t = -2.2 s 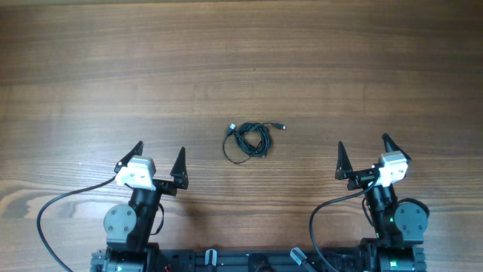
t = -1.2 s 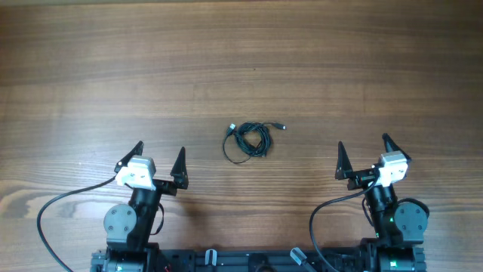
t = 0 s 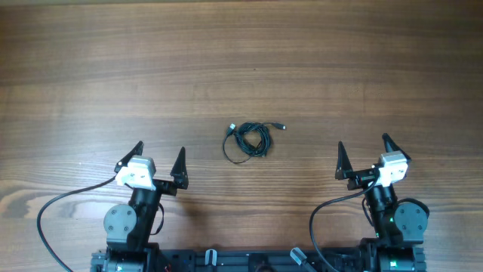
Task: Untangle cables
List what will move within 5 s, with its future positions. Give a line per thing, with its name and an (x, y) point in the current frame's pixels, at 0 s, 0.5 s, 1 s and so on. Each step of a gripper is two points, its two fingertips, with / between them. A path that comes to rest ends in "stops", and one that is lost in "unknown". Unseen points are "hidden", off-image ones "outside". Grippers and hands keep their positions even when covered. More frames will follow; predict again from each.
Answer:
tangled black cable bundle: (251, 141) (251, 141) (251, 141) (251, 141) (251, 141) (251, 141) (251, 141) (251, 141) (251, 141) (251, 142) (253, 129)
robot's left gripper: (143, 142)/(182, 148) (135, 134)/(177, 141) (132, 127)/(175, 134) (151, 113)/(189, 117) (192, 120)/(226, 122) (209, 111)/(244, 112) (217, 107)/(249, 106) (228, 129)/(247, 126) (236, 140)/(253, 137) (234, 141)/(251, 138) (236, 133)/(237, 133)

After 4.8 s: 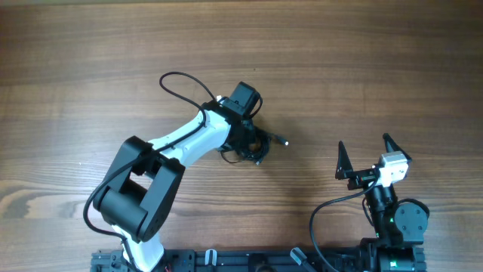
tangled black cable bundle: (251, 144) (257, 105) (243, 116) (229, 127) (218, 135) (218, 135) (218, 135) (218, 135) (218, 135) (218, 135) (220, 131)
robot's left gripper: (240, 142)/(242, 141) (242, 103)/(244, 103) (225, 104)/(226, 103) (209, 120)/(210, 119) (200, 139)/(224, 115) (203, 131)/(223, 119) (196, 121)/(214, 120) (201, 125)/(217, 127) (201, 127)/(216, 129) (190, 130)/(207, 128) (206, 141)/(218, 133)

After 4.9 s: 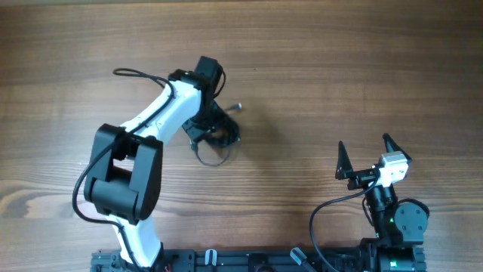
tangled black cable bundle: (220, 133) (222, 122) (224, 111) (239, 150) (254, 153) (256, 148) (257, 143) (256, 140) (250, 135) (239, 123) (227, 111)
robot's left gripper: (202, 138)/(216, 129) (212, 141)/(213, 141) (207, 109)/(208, 109) (229, 138)/(230, 139) (246, 144)/(247, 145) (249, 135)/(249, 135) (250, 134)/(250, 134) (245, 129)/(245, 129) (242, 134)/(243, 134) (231, 118)/(231, 118) (210, 100)/(210, 100)
robot's right gripper: (342, 142)/(383, 135) (342, 142)/(383, 135) (342, 142)/(383, 135) (342, 142)/(383, 135) (342, 142)/(383, 135) (342, 142)/(383, 135) (342, 142)/(383, 135) (342, 142)/(383, 135) (341, 141)/(373, 138) (337, 136)/(351, 146) (277, 121)/(289, 113)

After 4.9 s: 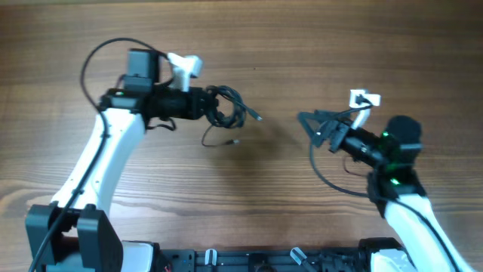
tangled black cable bundle: (226, 110) (230, 115) (236, 114) (246, 117) (263, 128) (245, 112) (231, 100) (230, 102) (231, 100) (232, 102) (240, 111)
robot's left gripper: (217, 104)/(217, 104) (224, 110)/(224, 110) (221, 113)/(221, 113) (236, 108)/(236, 108) (255, 122)/(256, 122) (217, 99)/(218, 99) (224, 98)/(224, 98) (208, 97)/(209, 97) (210, 98)/(210, 98) (218, 105)/(218, 105) (233, 113)/(234, 113)
robot's right gripper: (298, 115)/(312, 112) (254, 129)/(258, 121) (254, 129)/(254, 129) (250, 134)/(250, 134) (261, 117)/(263, 121) (276, 98)/(280, 109) (254, 127)/(264, 115) (249, 134)/(258, 122) (233, 131)/(248, 123) (244, 121)/(244, 121) (257, 105)/(257, 105)

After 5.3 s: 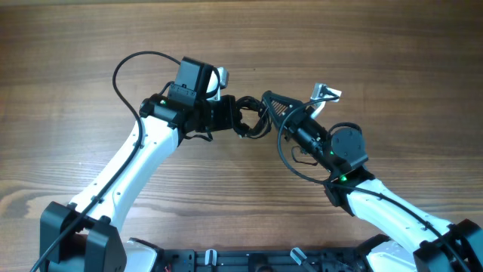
tangled black cable bundle: (251, 118) (252, 122) (260, 119) (250, 105) (235, 105) (231, 110) (229, 108) (238, 113) (251, 122) (248, 124) (251, 131)
robot's left gripper: (239, 117)/(239, 117) (237, 123)/(237, 123) (245, 119)/(245, 119) (260, 113)/(260, 113) (218, 96)/(218, 96) (221, 109)/(221, 109) (220, 112)/(220, 112) (232, 111)/(232, 111) (253, 125)/(253, 126) (217, 105)/(217, 105) (244, 128)/(244, 128)
robot's right gripper: (266, 94)/(266, 94) (273, 91)/(273, 91) (264, 110)/(264, 110) (262, 113)/(276, 115) (265, 119)/(287, 115) (270, 112)/(272, 131) (260, 102)/(260, 102) (248, 117)/(248, 117) (250, 123)/(251, 124) (260, 118)/(269, 119) (258, 129)/(265, 119)

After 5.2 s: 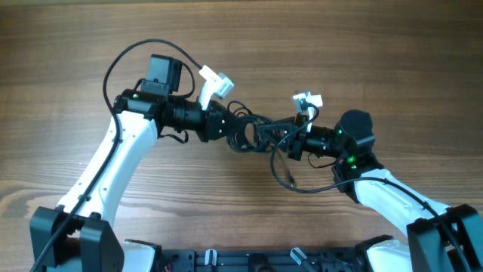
tangled black cable bundle: (252, 134) (256, 136) (254, 128) (243, 116) (242, 117) (241, 118) (245, 120) (248, 122) (252, 121) (249, 113) (231, 113)
robot's left gripper: (242, 122)/(244, 125) (238, 111)/(244, 115) (228, 121)/(228, 121) (176, 102)/(177, 102) (223, 94)/(223, 94) (229, 90)/(229, 90) (234, 72)/(234, 72) (235, 75)/(235, 75) (270, 71)/(270, 71) (258, 52)/(258, 52) (224, 68)/(224, 68)
robot's right gripper: (259, 129)/(260, 128) (258, 133)/(259, 133) (258, 137)/(258, 136) (281, 123)/(284, 124) (266, 130)/(278, 125) (247, 127)/(264, 121) (241, 116)/(261, 118) (290, 96)/(301, 103) (288, 88)/(306, 101) (295, 108)/(301, 112) (260, 128)/(269, 110)

